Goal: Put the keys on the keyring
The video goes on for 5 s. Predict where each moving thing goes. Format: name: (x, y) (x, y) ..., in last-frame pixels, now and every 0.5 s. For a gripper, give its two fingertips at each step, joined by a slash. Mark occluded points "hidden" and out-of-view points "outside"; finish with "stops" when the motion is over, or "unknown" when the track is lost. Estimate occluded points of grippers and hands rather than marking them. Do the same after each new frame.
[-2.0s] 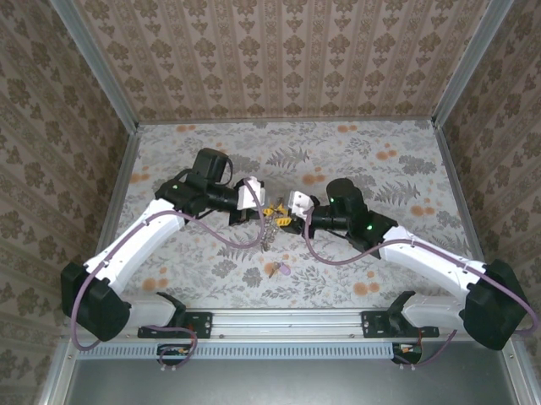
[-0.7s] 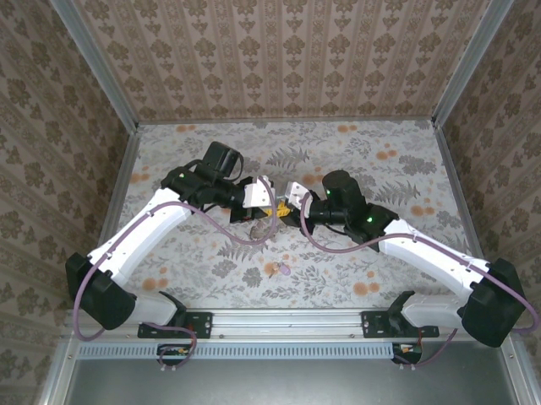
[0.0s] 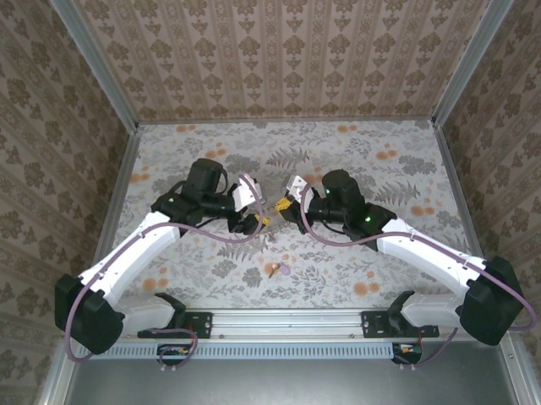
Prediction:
large metal keyring with small rings: (272, 216) (276, 203) (275, 200) (274, 197) (274, 195) (277, 199) (278, 204) (281, 205) (284, 205) (280, 214) (277, 222)
robot's left gripper: (265, 203)/(269, 221) (268, 203)/(272, 212) (268, 204)/(269, 205) (271, 200)/(271, 201) (269, 196)/(270, 197) (270, 201)/(271, 202) (276, 201)/(277, 202) (267, 196)/(276, 216) (258, 186)/(262, 200) (269, 199)/(270, 211) (272, 204)/(272, 212)
robot's right gripper: (276, 207)/(277, 206) (278, 201)/(279, 200) (277, 200)/(278, 200) (278, 195)/(279, 194) (280, 190)/(280, 190) (278, 194)/(278, 193) (283, 192)/(283, 192) (285, 185)/(285, 184) (282, 199)/(282, 199) (279, 203)/(279, 202) (278, 203)/(278, 202)

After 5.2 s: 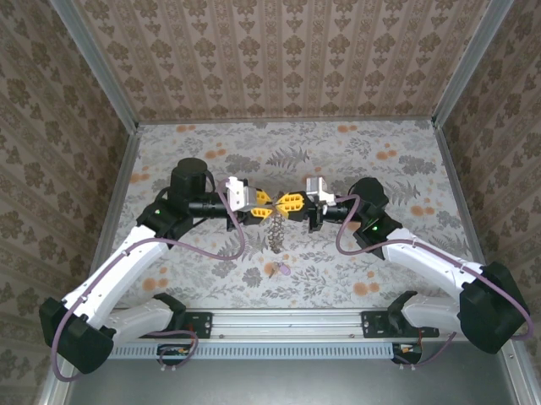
large metal keyring with small rings: (276, 224) (272, 224) (275, 228) (278, 235) (275, 234) (272, 232) (273, 229) (276, 226) (278, 224) (278, 225) (273, 223)
robot's left gripper: (271, 203)/(272, 212) (273, 208)/(273, 209) (272, 212)/(272, 212) (272, 220)/(272, 220) (272, 219)/(272, 220) (272, 217)/(272, 217) (272, 212)/(272, 218) (272, 206)/(273, 213) (274, 204)/(274, 211) (276, 207)/(276, 214) (277, 210)/(277, 210)
robot's right gripper: (277, 206)/(277, 205) (275, 207)/(275, 206) (282, 222)/(283, 210) (280, 219)/(281, 212) (278, 225)/(279, 214) (278, 221)/(278, 217) (277, 215)/(277, 214) (277, 213)/(278, 212) stops

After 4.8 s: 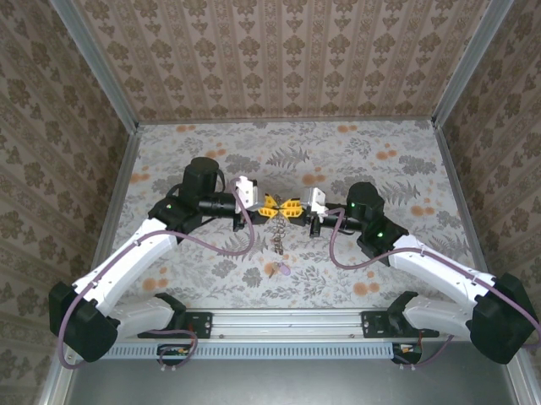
large metal keyring with small rings: (278, 225) (265, 219) (252, 213) (247, 216) (244, 222) (241, 227) (247, 236) (252, 247) (262, 253) (264, 255) (264, 258)
key with purple tag: (280, 269) (280, 269) (280, 269) (280, 269) (280, 269) (280, 269) hidden hidden (278, 243) (272, 247) (264, 254)
robot's left gripper: (277, 208)/(278, 213) (276, 212)/(276, 212) (249, 197)/(249, 197) (235, 210)/(235, 210) (238, 214)/(238, 214) (238, 215)/(238, 215) (239, 218)/(239, 219) (249, 235)/(249, 235) (260, 243)/(260, 243) (261, 246)/(261, 246) (262, 247)/(262, 247)
robot's right gripper: (280, 210)/(280, 209) (279, 215)/(281, 204) (285, 226)/(289, 210) (288, 267)/(285, 252) (291, 268)/(287, 258) (283, 266)/(280, 260) (280, 261)/(280, 261) (279, 238)/(279, 237) (279, 233)/(279, 233) (274, 239)/(274, 238) (269, 245)/(269, 244)

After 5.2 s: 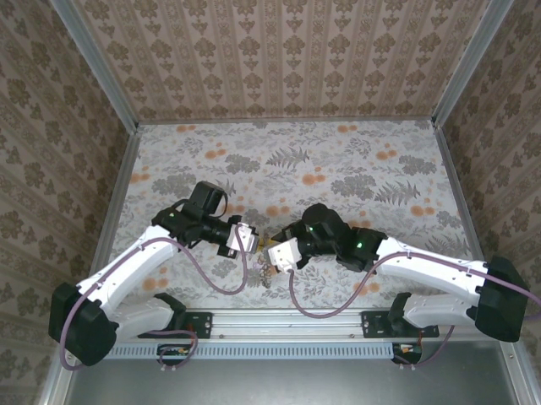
large metal keyring with small rings: (265, 259) (267, 258) (267, 258) (268, 255) (271, 252) (271, 251) (270, 247) (274, 251) (273, 248) (273, 246) (274, 244)
key with purple tag: (260, 257) (260, 257) (263, 255) (269, 250) (272, 246) (272, 245) (272, 243) (276, 250) (276, 244) (277, 241) (277, 237)
robot's left gripper: (262, 247)/(262, 247) (262, 248)/(262, 248) (263, 246)/(263, 246) (267, 240)/(267, 240) (269, 236)/(269, 236) (271, 236)/(270, 237) (271, 234)/(271, 236) (272, 235)/(271, 243) (271, 236)/(271, 236) (273, 232)/(273, 232) (276, 227)/(276, 227)
robot's right gripper: (269, 246)/(269, 245) (270, 248)/(269, 248) (271, 249)/(271, 248) (276, 251)/(274, 242) (277, 246)/(277, 235) (275, 242)/(275, 234) (273, 237)/(273, 236) (273, 239)/(273, 238) (274, 238)/(275, 233) (280, 236)/(281, 230) (279, 234)/(280, 229)

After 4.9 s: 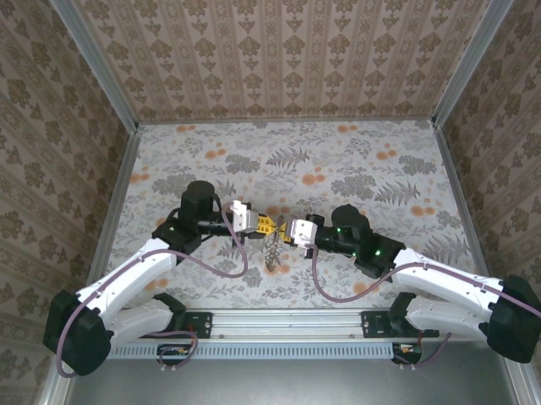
large metal keyring with small rings: (274, 244) (276, 242) (277, 242) (279, 244) (280, 247) (280, 246) (280, 244) (279, 242) (278, 241) (279, 238) (282, 234)
robot's left gripper: (275, 228)/(275, 228) (277, 224)/(277, 224) (278, 225)/(278, 225) (278, 230)/(278, 230) (276, 233)/(276, 239) (277, 231)/(277, 237) (280, 230)/(280, 231) (280, 224)/(280, 224) (282, 225)/(282, 225) (283, 219)/(283, 219) (287, 216)/(287, 216)
robot's right gripper: (279, 233)/(280, 230) (284, 235)/(285, 226) (283, 235)/(285, 225) (282, 231)/(282, 231) (282, 234)/(282, 233) (282, 232)/(282, 232) (281, 231)/(281, 230) (288, 234)/(290, 226) (288, 227)/(290, 219) (284, 226)/(284, 225) (284, 225)/(286, 218)

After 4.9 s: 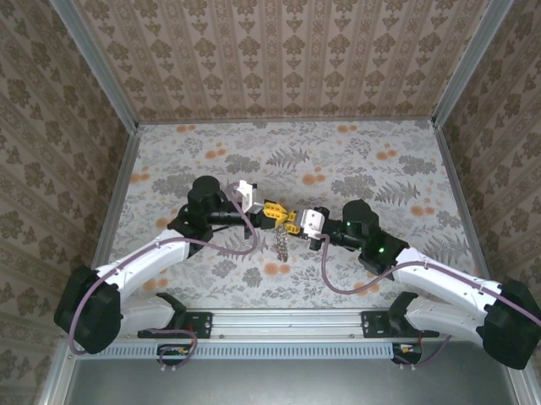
robot's left gripper: (287, 216)/(287, 216) (288, 217)/(288, 217) (288, 218)/(288, 218) (284, 218)/(284, 222) (282, 220)/(282, 225) (283, 221)/(283, 228) (285, 224)/(285, 224) (287, 224)/(287, 224) (290, 221)/(290, 221) stops
robot's right gripper: (283, 224)/(284, 220) (288, 224)/(290, 216) (285, 222)/(287, 217) (288, 220)/(288, 219) (291, 224)/(291, 224) (291, 225)/(291, 224) (288, 223)/(288, 223) (293, 225)/(295, 217) (290, 225)/(290, 221) stops

